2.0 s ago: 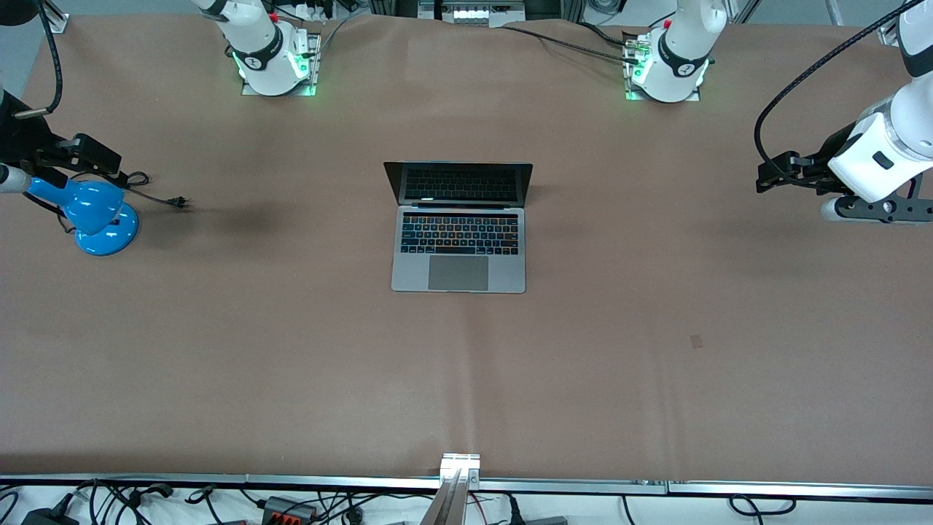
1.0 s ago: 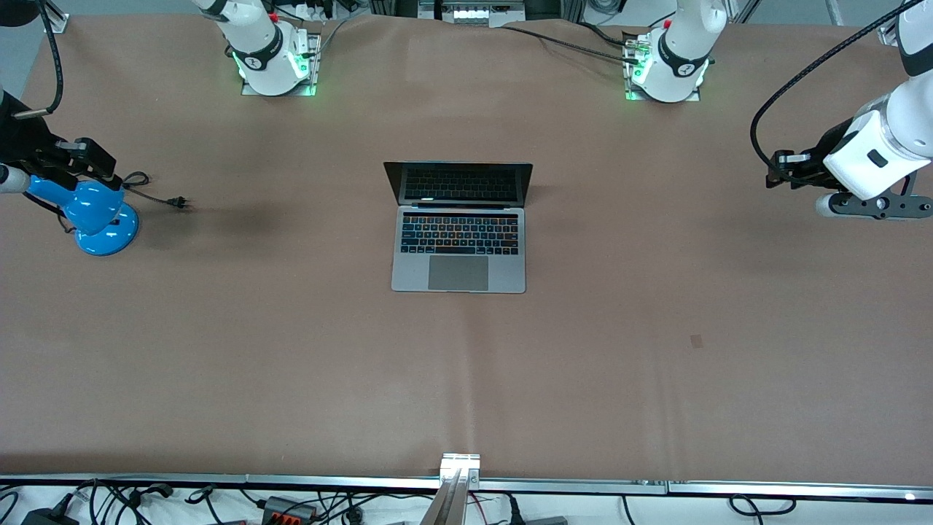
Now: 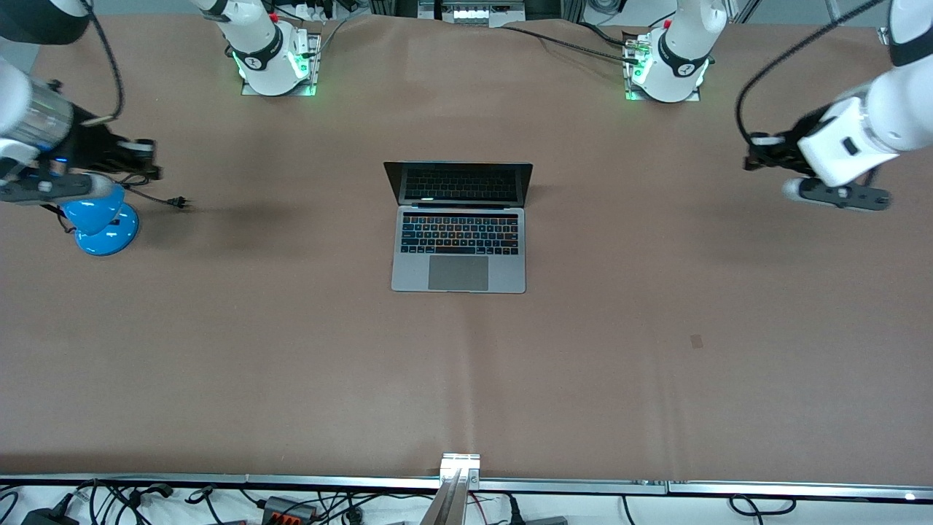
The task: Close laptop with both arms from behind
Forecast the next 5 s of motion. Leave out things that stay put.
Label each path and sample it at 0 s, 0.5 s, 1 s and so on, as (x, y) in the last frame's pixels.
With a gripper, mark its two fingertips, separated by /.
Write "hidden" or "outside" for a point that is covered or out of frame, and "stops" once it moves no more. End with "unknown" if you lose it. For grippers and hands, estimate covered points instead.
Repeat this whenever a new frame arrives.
silver laptop: (459, 227) (459, 227) (459, 227) (459, 227) (459, 231) (459, 242) (459, 249) stops
robot's left gripper: (742, 164)/(743, 164) (592, 138)/(592, 138) (530, 136)/(530, 136) (511, 140)/(511, 140) (520, 167)/(520, 167) (518, 190)/(518, 190) (523, 216)/(524, 216) (524, 235)/(525, 235) (528, 253)/(528, 253) (525, 259)/(525, 259) (527, 267)/(527, 267)
robot's right gripper: (160, 175)/(161, 175) (270, 155)/(270, 154) (356, 134)/(357, 134) (408, 128)/(408, 128) (415, 142)/(416, 142) (410, 168)/(411, 167) (404, 208)/(404, 208) (401, 235)/(401, 235) (405, 249)/(405, 249) stops

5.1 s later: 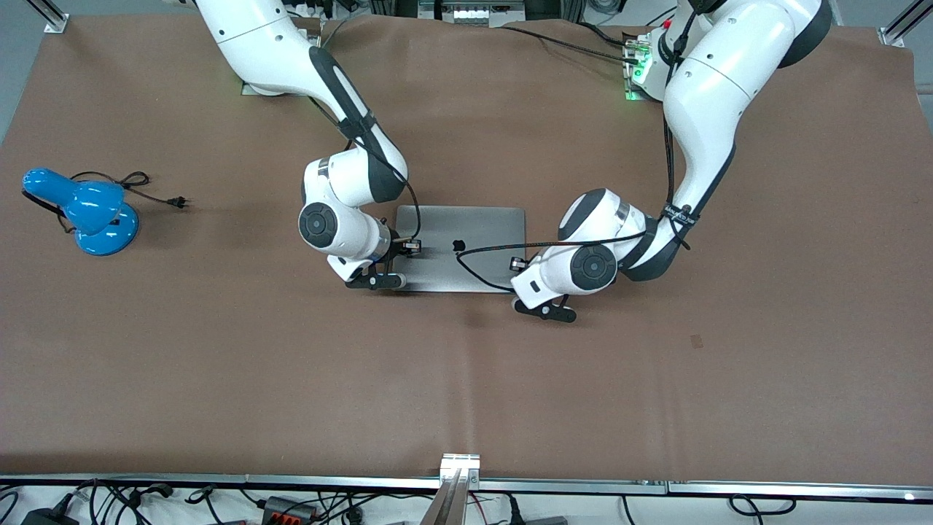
robot's left gripper: (527, 270)/(527, 270) (517, 266)/(517, 267) (510, 270)/(510, 270) (570, 277)/(570, 277) (670, 236)/(675, 237) (735, 205)/(771, 204) (745, 192)/(798, 192) (736, 182)/(791, 185) (736, 182)/(791, 185) (741, 183)/(798, 186) (741, 182)/(798, 185)
robot's right gripper: (408, 253)/(408, 253) (411, 255)/(411, 255) (412, 257)/(412, 257) (379, 273)/(379, 273) (296, 251)/(297, 251) (244, 253)/(269, 253) (175, 258)/(227, 261) (66, 245)/(125, 246) (65, 232)/(123, 233) (74, 179)/(130, 179) (70, 181)/(127, 181)

